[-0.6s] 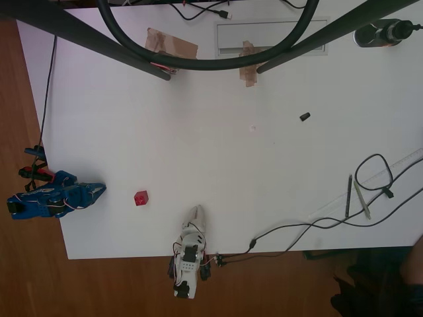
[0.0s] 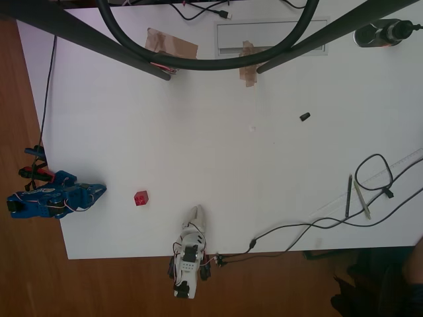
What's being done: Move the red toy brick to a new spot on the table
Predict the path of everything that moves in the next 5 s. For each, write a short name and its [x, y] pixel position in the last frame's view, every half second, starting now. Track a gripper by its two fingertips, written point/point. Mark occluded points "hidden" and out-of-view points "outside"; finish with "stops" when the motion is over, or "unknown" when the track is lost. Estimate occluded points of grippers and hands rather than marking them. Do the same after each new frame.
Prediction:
red toy brick: [141, 198] [141, 198] [141, 198] [141, 198] [141, 198] [141, 198] [140, 201] [123, 222] [96, 245] [88, 241] [85, 239]
gripper: [108, 188]/[108, 188] [108, 187]/[108, 187] [108, 187]/[108, 187] [106, 189]/[106, 189] [128, 198]/[129, 191] [143, 209]/[143, 196] [145, 202]/[145, 195] [132, 234]/[136, 230] [83, 247]/[90, 245] [81, 259]/[92, 254] [118, 231]/[120, 225]

